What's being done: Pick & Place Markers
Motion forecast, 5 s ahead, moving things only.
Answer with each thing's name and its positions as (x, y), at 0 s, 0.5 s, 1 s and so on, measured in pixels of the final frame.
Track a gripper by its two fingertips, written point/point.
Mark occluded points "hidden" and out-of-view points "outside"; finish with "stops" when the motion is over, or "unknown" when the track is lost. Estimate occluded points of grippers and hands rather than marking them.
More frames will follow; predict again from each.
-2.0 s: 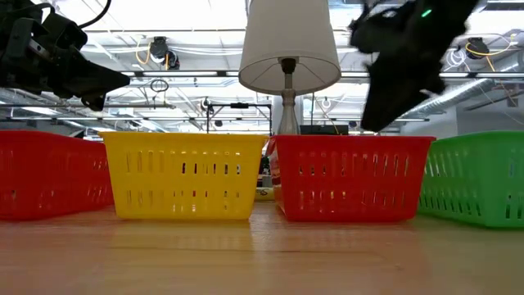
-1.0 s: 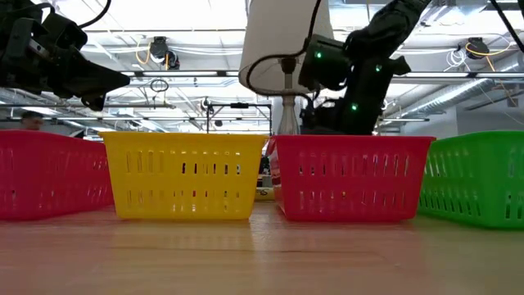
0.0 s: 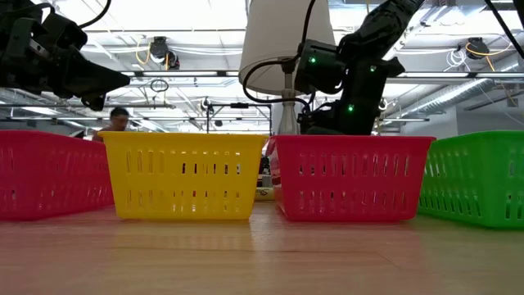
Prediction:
yellow marker: hidden hidden hidden (373, 122) (430, 96) (470, 91) (477, 113) (474, 117) (469, 119) (463, 121) (465, 123)
robot's right gripper: (357, 196)/(361, 193) (356, 190)/(357, 190) (348, 149)/(349, 149) (374, 116)/(375, 117) (437, 101)/(438, 103) (481, 90)/(483, 93) (488, 111)/(490, 113) (475, 111)/(476, 112) (459, 108)/(460, 110) (457, 116)/(458, 118) (459, 118)/(460, 120)

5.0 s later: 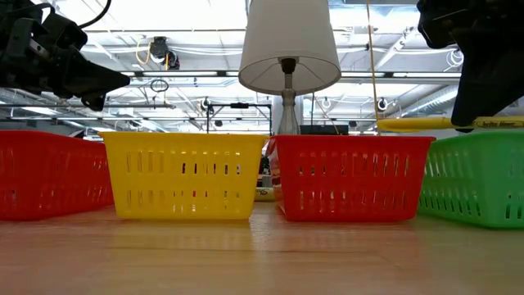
robot's left gripper: (129, 81)/(128, 80) (129, 81)/(128, 80) (129, 81)/(128, 80) (129, 81)/(128, 80) (131, 68)/(129, 67) (131, 54)/(130, 53) (131, 62)/(130, 61) (131, 59)/(130, 57) (140, 61)/(140, 60) (157, 101)/(159, 96) (187, 147)/(193, 147)
robot's right gripper: (459, 118)/(460, 120) (457, 117)/(462, 123) (387, 32)/(388, 37) (383, 18)/(386, 15) (391, 55)/(394, 55) (366, 55)/(367, 58) (386, 53)/(387, 54) (391, 70)/(391, 71) (396, 74)/(396, 74) (402, 61)/(402, 61) (401, 62)/(401, 62)

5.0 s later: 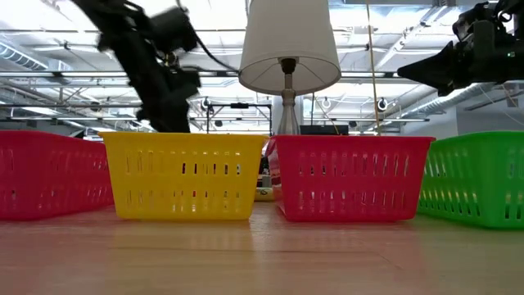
red marker: hidden hidden hidden hidden hidden hidden hidden hidden (210, 95) (214, 74) (227, 51)
robot's left gripper: (187, 147)/(193, 147) (188, 181)/(195, 182) (189, 186)/(195, 187) (183, 188)/(188, 190) (186, 188)/(188, 189) (182, 191)/(184, 191) (183, 190)/(184, 191) (189, 169)/(191, 170) (198, 111)/(200, 110) (198, 90)/(199, 88) (212, 74)/(212, 72)

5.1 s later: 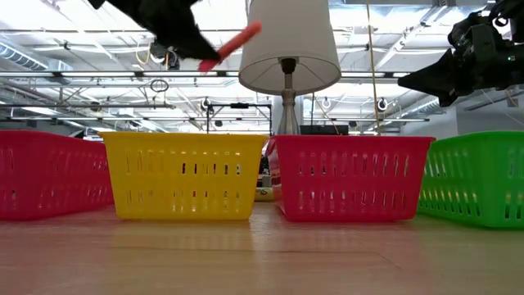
red marker: (230, 47) (237, 31) (219, 17) (252, 20) (285, 22) (311, 23) (312, 22) (316, 17) (333, 4) (327, 24) (329, 68)
robot's left gripper: (222, 60)/(221, 58) (233, 49)/(231, 45) (220, 35)/(217, 29) (240, 24)/(238, 19) (303, 30)/(302, 24) (309, 39)/(308, 34) (309, 40)/(308, 35) (309, 35)/(307, 29) (273, 22)/(272, 7) (236, 41)/(238, 31) (237, 41)/(238, 30)
robot's right gripper: (401, 72)/(401, 72) (401, 72)/(401, 72) (401, 77)/(401, 77) (396, 69)/(395, 69) (366, 52)/(363, 64) (311, 21)/(310, 32) (302, 27)/(302, 35) (306, 19)/(305, 22) outside (316, 32)/(313, 37) (329, 83)/(327, 91)

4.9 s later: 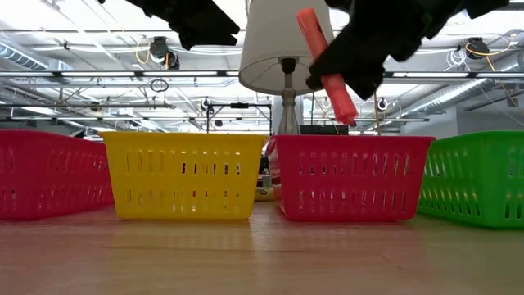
red marker: (327, 66) (334, 76) (311, 141) hidden hidden hidden hidden hidden hidden hidden hidden
robot's left gripper: (236, 42)/(238, 31) (237, 41)/(238, 30) (236, 41)/(238, 30) (233, 49)/(234, 38) (207, 103)/(212, 101) (202, 169)/(207, 171) (198, 182)/(203, 185) (183, 187)/(188, 191) (180, 192)/(184, 194) (181, 193)/(182, 194) (178, 169)/(179, 170)
robot's right gripper: (325, 77)/(323, 83) (332, 88)/(330, 95) (333, 81)/(327, 98) (326, 69)/(318, 85) (324, 31)/(314, 48) outside/(322, 10) (341, 3)/(328, 20) stops

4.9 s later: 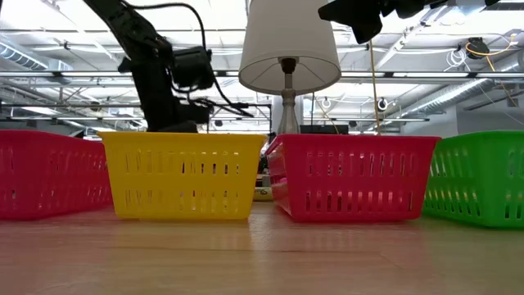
purple marker: hidden (219, 104) (247, 35) (241, 7) (259, 10) (289, 14) (320, 17) (326, 17) (326, 18) (330, 8) (326, 23)
robot's left gripper: (179, 176)/(180, 177) (207, 111)/(207, 111) (246, 41)/(244, 38) (244, 24)/(242, 19) (259, 14)/(257, 8) (305, 25)/(304, 19) (325, 37)/(324, 30) (325, 33)/(324, 26) (325, 34)/(323, 27) (311, 40)/(308, 29) (253, 92)/(254, 89)
robot's right gripper: outside/(328, 17) (358, 13)/(345, 29) (363, 39)/(358, 49) (363, 71)/(364, 73) (341, 36)/(340, 47) (326, 12)/(322, 24) outside/(321, 14) (327, 2)/(321, 16) (324, 14)/(323, 17) outside/(330, 3) (325, 18)/(323, 23)

